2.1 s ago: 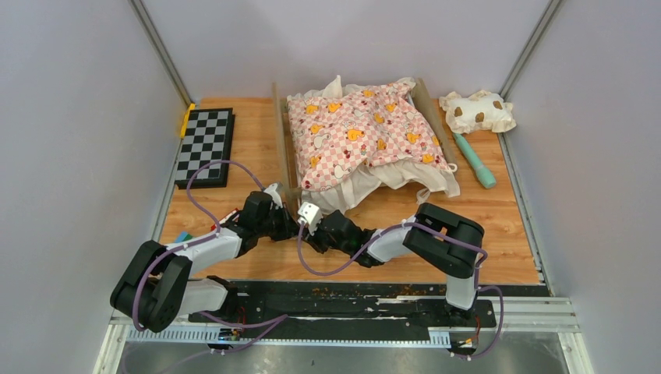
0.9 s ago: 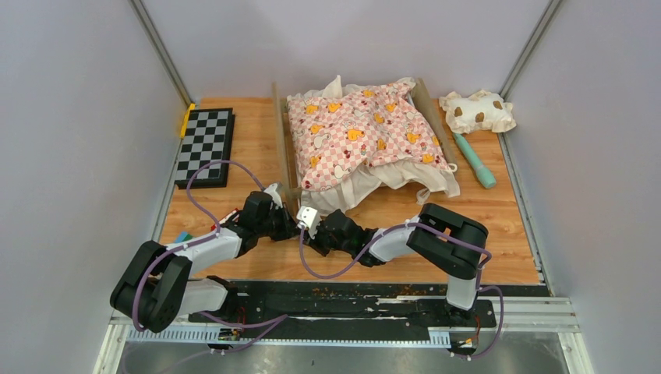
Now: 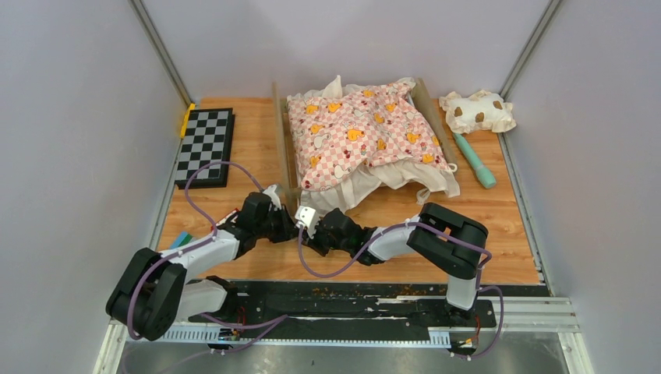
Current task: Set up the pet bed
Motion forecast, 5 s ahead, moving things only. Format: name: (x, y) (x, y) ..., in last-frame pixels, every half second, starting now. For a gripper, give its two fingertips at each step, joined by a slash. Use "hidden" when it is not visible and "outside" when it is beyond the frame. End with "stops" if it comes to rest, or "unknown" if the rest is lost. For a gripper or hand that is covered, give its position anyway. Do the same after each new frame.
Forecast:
robot's left gripper: (301, 234)/(302, 233) (300, 235)/(301, 235) (299, 235)/(299, 235) (297, 238)/(298, 237) (294, 237)/(294, 237) (287, 226)/(287, 226) (278, 206)/(278, 206) (267, 192)/(267, 192) (250, 194)/(250, 194) (248, 195)/(248, 195) (240, 195)/(240, 195)
robot's right gripper: (303, 243)/(303, 242) (303, 243)/(303, 242) (302, 243)/(303, 242) (302, 243)/(302, 242) (302, 242)/(302, 242) (305, 231)/(306, 231) (317, 219)/(318, 219) (329, 214)/(330, 214) (331, 212)/(332, 212) (340, 213)/(341, 213) (339, 212)/(340, 212)

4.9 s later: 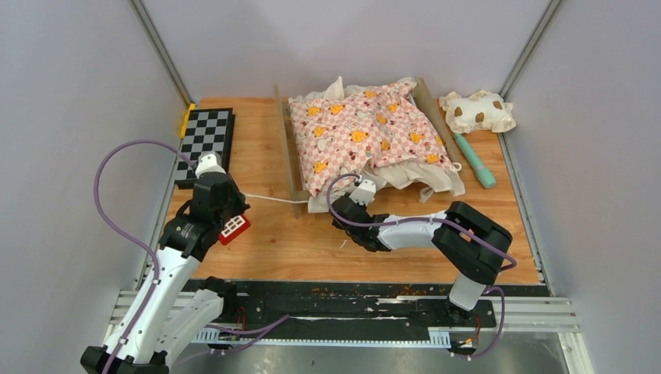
pink checkered ruffled cushion: (370, 144) (369, 144) (368, 145) (367, 146) (367, 146) (367, 146) (350, 143) (337, 142) stops
wooden pet bed frame: (365, 143) (364, 143) (363, 143) (362, 144) (362, 144) (362, 144) (346, 141) (334, 139) stops
robot's left gripper: (240, 195)/(240, 195) (235, 196)/(235, 196) (251, 214)/(251, 214) (270, 232)/(279, 230) (251, 188)/(275, 186) (273, 171)/(300, 173) (247, 163)/(270, 160) (213, 150)/(240, 142) (242, 136)/(272, 135) (352, 170)/(371, 192) (398, 172)/(402, 198)
robot's right gripper: (339, 212)/(340, 212) (335, 212)/(336, 212) (327, 231)/(334, 230) (329, 245)/(346, 238) (372, 215)/(394, 210) (394, 216)/(417, 213) (396, 215)/(420, 212) (398, 208)/(423, 207) (401, 175)/(428, 176) (430, 175)/(454, 182) (447, 192)/(472, 199)

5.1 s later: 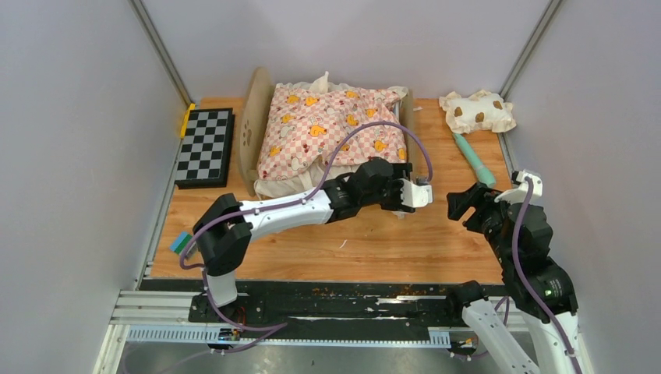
robot's left gripper: (405, 171)/(407, 195) (401, 166)/(399, 189) (400, 179)/(398, 194) (400, 186)/(400, 186) (396, 177)/(396, 177) (380, 161)/(380, 161) (377, 155)/(377, 155) (375, 163)/(375, 163) stops
robot's right gripper: (449, 194)/(474, 201) (450, 195)/(475, 202) (448, 197)/(473, 202) (446, 198)/(471, 203) (442, 199)/(467, 204) (431, 197)/(455, 200) (415, 188)/(436, 187) (406, 169)/(416, 168) (397, 163)/(408, 161) (389, 180)/(404, 174) (390, 171)/(406, 164)

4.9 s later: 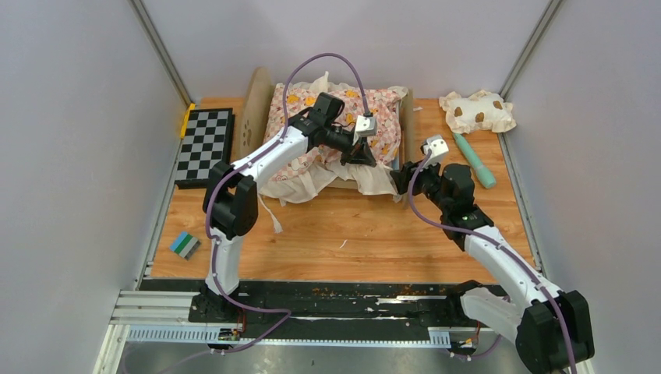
robot's right gripper: (391, 171)/(407, 165) (396, 175)/(409, 171) (395, 182)/(404, 179) (378, 184)/(390, 180) (377, 175)/(390, 170) (378, 177)/(392, 171) (379, 174)/(394, 167) (378, 174)/(392, 167) (376, 176)/(382, 172) (369, 185)/(372, 182) (364, 199)/(367, 195)

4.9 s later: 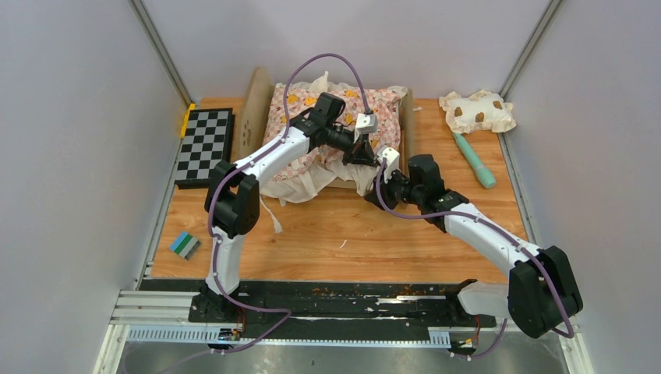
robot's left gripper: (378, 165)/(378, 165) (381, 166)/(381, 166) (387, 173)/(387, 173) (394, 174)/(394, 174) (397, 175)/(397, 176) (396, 169)/(399, 181) (389, 156)/(393, 180) (379, 167)/(377, 189) (373, 173)/(371, 192) (373, 175)/(371, 191) (371, 188)/(371, 188)
robot's right gripper: (364, 197)/(367, 194) (365, 216)/(369, 212) (384, 221)/(398, 216) (426, 203)/(447, 207) stops

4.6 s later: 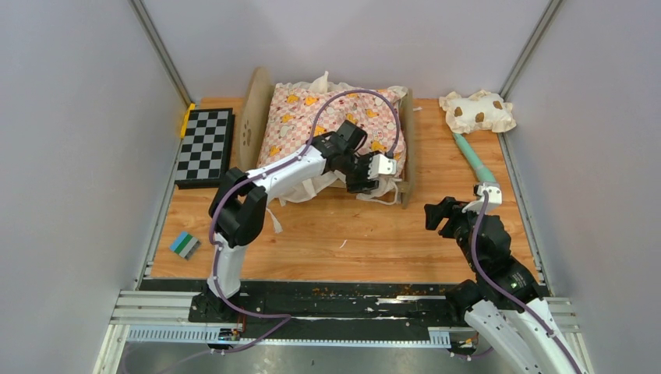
wooden pet bed frame: (329, 139) (329, 139) (334, 134) (340, 133) stops
robot's left gripper: (373, 178)/(371, 194) (371, 187)/(371, 189) (379, 176)/(379, 179) (390, 169)/(391, 175) (382, 145)/(389, 170) (336, 160)/(352, 187) (305, 173)/(322, 203) (304, 179)/(320, 208) (304, 184)/(321, 212) (310, 203)/(328, 223) (320, 202)/(337, 220)
robot's right gripper: (426, 206)/(448, 209) (426, 206)/(448, 208) (423, 208)/(445, 211) (420, 210)/(440, 216) (407, 210)/(425, 218) (401, 198)/(418, 206) (397, 185)/(410, 193) (398, 176)/(407, 184) (404, 187)/(405, 187) (411, 200)/(412, 201) (415, 211)/(424, 217)

